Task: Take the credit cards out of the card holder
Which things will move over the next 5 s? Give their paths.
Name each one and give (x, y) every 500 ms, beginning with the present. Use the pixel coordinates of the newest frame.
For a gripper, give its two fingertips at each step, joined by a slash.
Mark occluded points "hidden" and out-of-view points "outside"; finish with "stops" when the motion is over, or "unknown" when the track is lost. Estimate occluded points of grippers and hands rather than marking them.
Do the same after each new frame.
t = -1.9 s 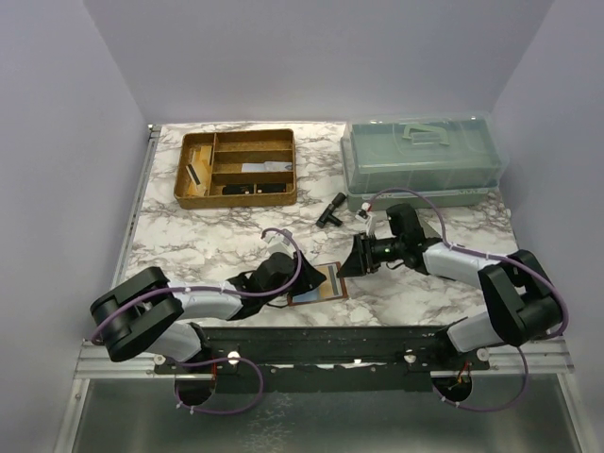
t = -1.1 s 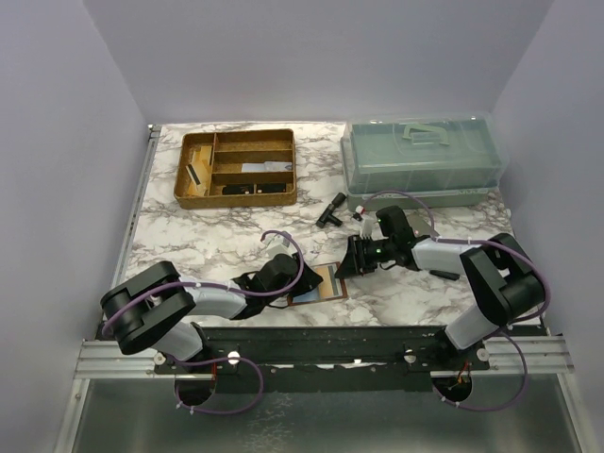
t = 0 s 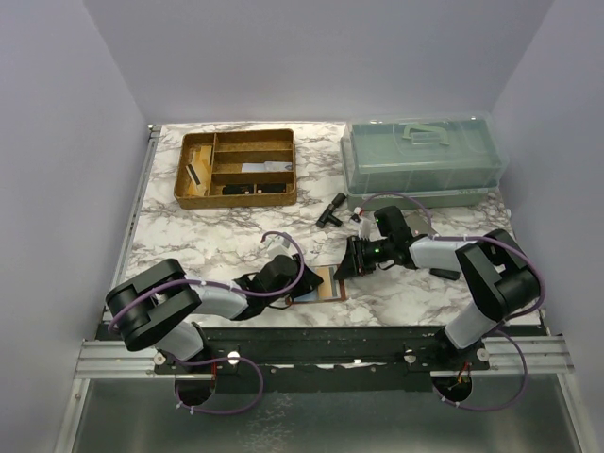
robot's right gripper: (334, 277)/(337, 277) (332, 276)/(338, 276) (334, 276)/(337, 276) (334, 265)/(341, 264) (335, 273)/(340, 272) (335, 276)/(339, 275) (334, 272)/(339, 271) (335, 276)/(339, 275) (335, 276)/(340, 275) (333, 277)/(337, 276) (330, 278)/(334, 278)

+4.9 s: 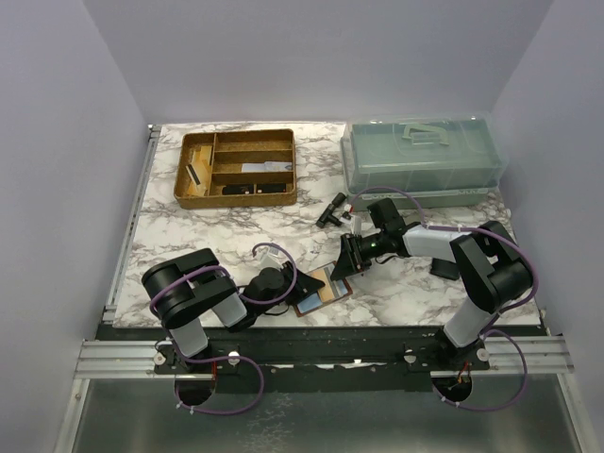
brown card holder with blue sleeves: (319, 289) (318, 289) (318, 289) (318, 289) (315, 290) (318, 287) (324, 282) (321, 277) (331, 273) stops
gold credit card with black stripe: (327, 284) (328, 284) (328, 284) (328, 285) (325, 286) (328, 285) (331, 281) (332, 277) stops
robot's left gripper: (321, 284)/(323, 282) (319, 285)/(319, 285) (320, 286)/(321, 284) (321, 286)/(321, 286) (318, 288)/(318, 288) (325, 285)/(325, 285) (327, 281)/(327, 281) (328, 277)/(328, 277) (333, 273)/(333, 273) (326, 274)/(326, 274) (321, 272)/(321, 272)
robot's right gripper: (330, 278)/(334, 278) (331, 279)/(336, 279) (333, 277)/(338, 276) (333, 277)/(337, 277) (336, 266)/(341, 264) (343, 267)/(342, 262) (342, 269)/(341, 267) stops

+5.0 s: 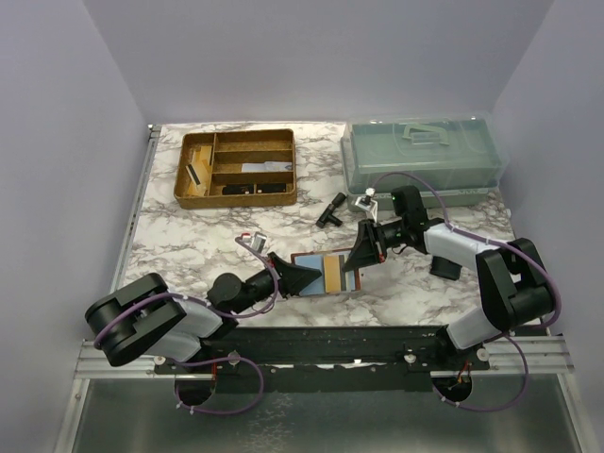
brown card holder with blue sleeves: (327, 273) (328, 273) (332, 272) (328, 273) (338, 274) (337, 273) (343, 279) stops
gold credit card with black stripe: (335, 274) (336, 274) (336, 274) (329, 275) (315, 269) (297, 262) (265, 234) (217, 179) (203, 173) (195, 171) (196, 171)
robot's left gripper: (321, 272)/(321, 272) (325, 270)/(329, 273) (331, 270)/(336, 274) (332, 272)/(332, 272) (319, 271)/(319, 271) (295, 261)/(295, 261) (264, 232)/(264, 232) (218, 176)/(218, 176) (194, 161)/(194, 161) (193, 156)/(193, 156) (185, 153)/(185, 153)
robot's right gripper: (343, 268)/(343, 268) (344, 268)/(344, 268) (344, 269)/(344, 269) (343, 269)/(343, 269) (344, 267)/(344, 267) (343, 267)/(343, 267) (346, 262)/(350, 258) (351, 254)/(356, 245) stops

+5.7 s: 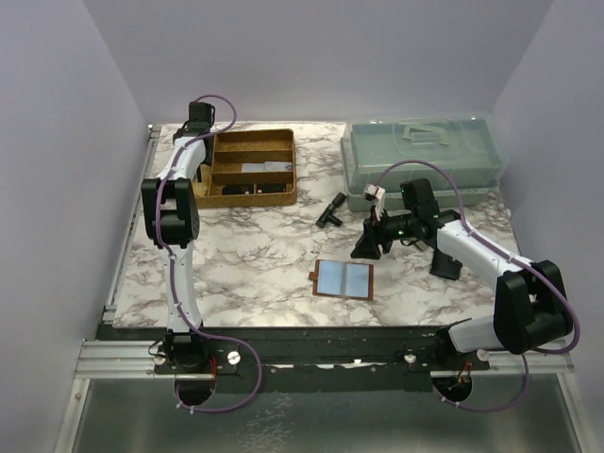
brown card holder with blue sleeves: (343, 279) (343, 279) (343, 279) (343, 279) (343, 279) (343, 279) (343, 279) (342, 279) (330, 273) (270, 241) (245, 239)
robot's left gripper: (191, 163)/(191, 163) (193, 162)/(202, 163) (197, 142)/(213, 141) (268, 219)/(282, 217) (297, 274)/(314, 272) (306, 280)/(323, 277) (308, 276)/(318, 274) (311, 275)/(314, 275) (301, 269)/(301, 269) (239, 247)/(239, 247) (216, 243)/(217, 241)
robot's right gripper: (352, 255)/(356, 246) (352, 254)/(357, 245) (352, 254)/(357, 245) (356, 261)/(358, 248) (361, 274)/(361, 269) (363, 277)/(363, 274) (363, 276)/(363, 274) (363, 276)/(363, 274) (362, 275)/(363, 272) (361, 261)/(362, 253) (363, 259)/(364, 251)

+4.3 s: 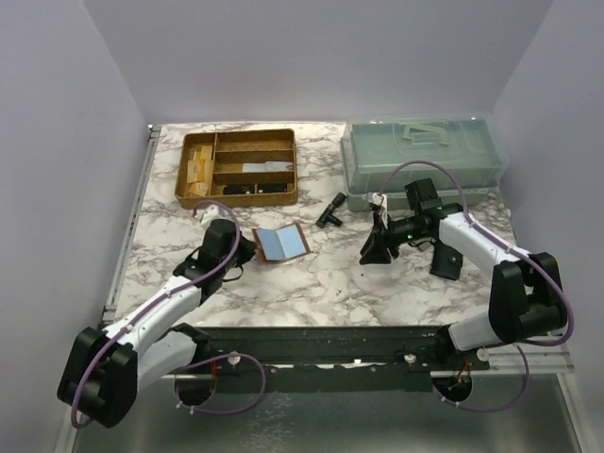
brown card holder with blue sleeves: (281, 243) (248, 237) (239, 243) stops
robot's left gripper: (255, 245)/(255, 245) (220, 245)/(220, 245) (204, 235)/(225, 217) (235, 217)/(257, 211) (243, 203)/(264, 200) (240, 208)/(262, 207) (239, 209)/(262, 208) (239, 210)/(261, 209) (239, 213)/(261, 212) stops
robot's right gripper: (360, 262)/(361, 253) (362, 260)/(363, 252) (368, 255)/(369, 246) (389, 233)/(396, 213) (404, 193)/(424, 172) (411, 190)/(432, 171) (411, 193)/(432, 176) (414, 187)/(436, 175) (417, 185)/(440, 174) stops

